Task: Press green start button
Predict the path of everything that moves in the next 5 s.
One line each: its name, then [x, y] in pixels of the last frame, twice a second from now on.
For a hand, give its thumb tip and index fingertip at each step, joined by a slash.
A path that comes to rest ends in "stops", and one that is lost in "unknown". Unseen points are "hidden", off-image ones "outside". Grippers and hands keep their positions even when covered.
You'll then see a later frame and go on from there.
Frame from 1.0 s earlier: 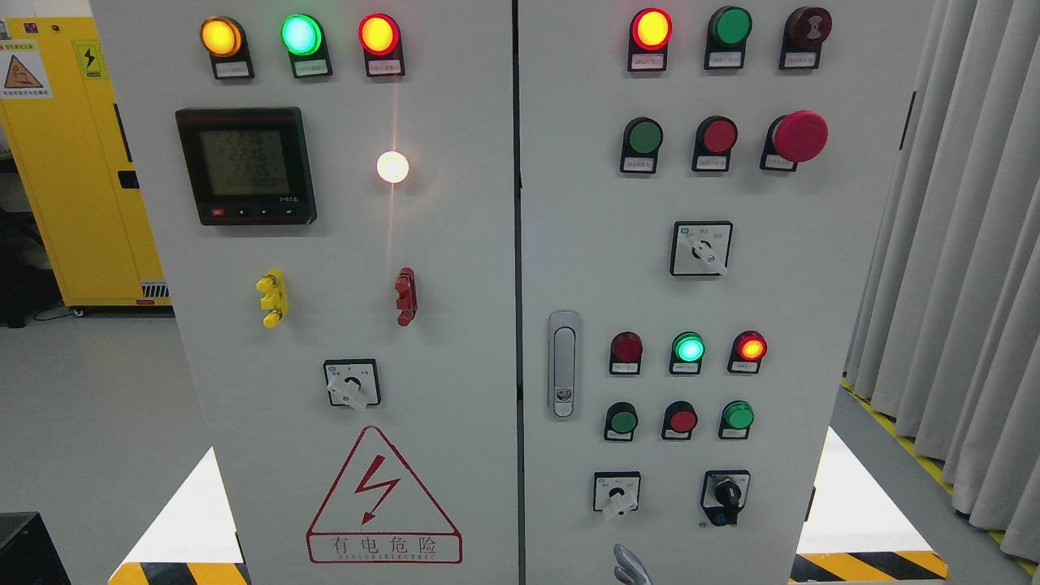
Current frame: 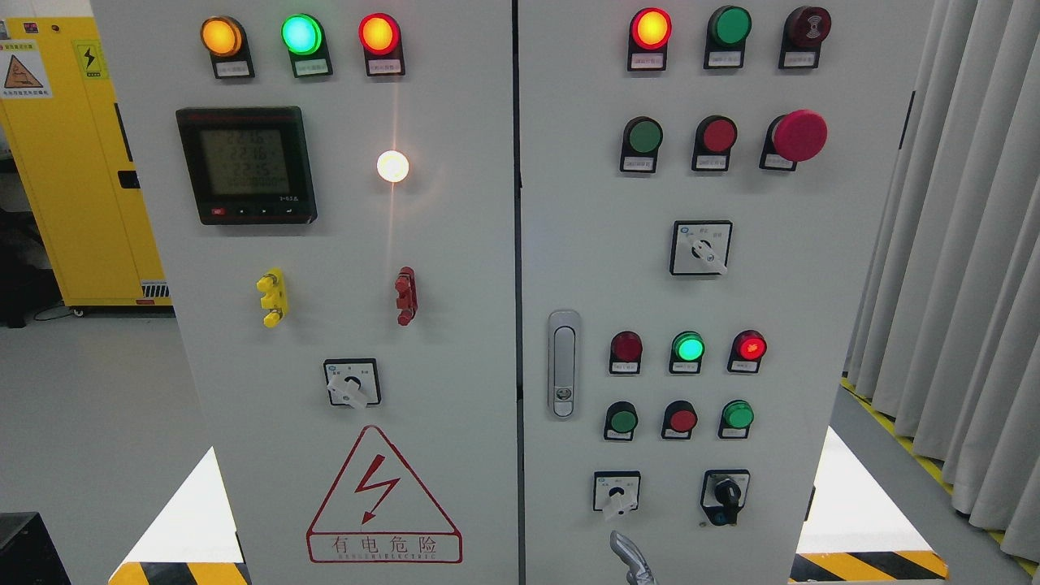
grey robot hand: [591, 583]/[614, 533] [590, 583]/[604, 534] [602, 583]/[609, 520] [619, 578]/[617, 486] [624, 544]/[623, 456] [622, 527]/[619, 442] [623, 514]/[619, 433] [628, 509]/[621, 429] stops

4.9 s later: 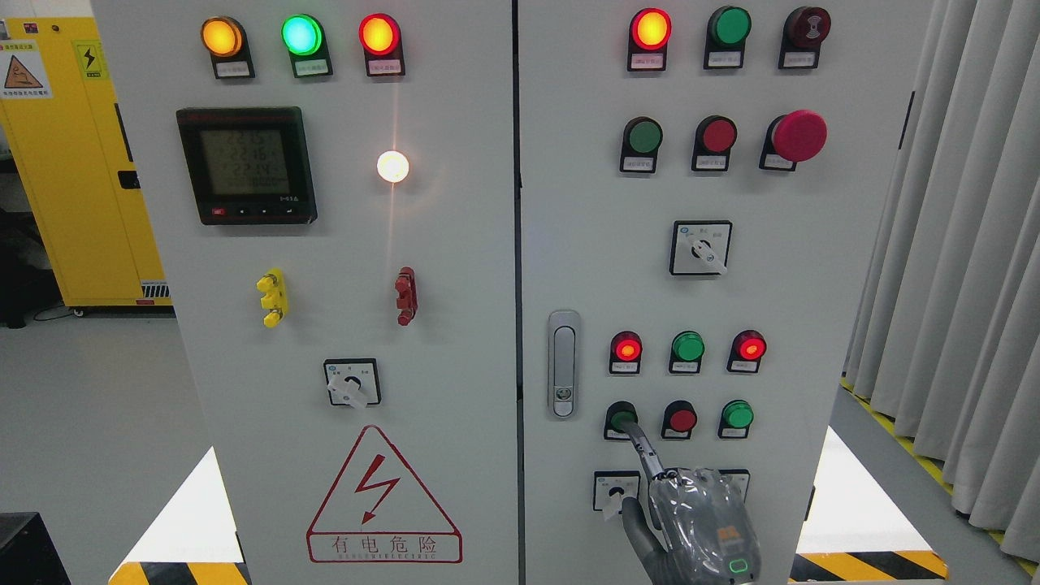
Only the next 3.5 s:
grey robot hand: [629, 502]/[622, 422] [634, 502]/[627, 424] [635, 501]/[629, 424] [648, 499]/[648, 419] [660, 502]/[665, 420] [643, 527]/[663, 438] [620, 552]/[653, 457] [605, 566]/[640, 468]

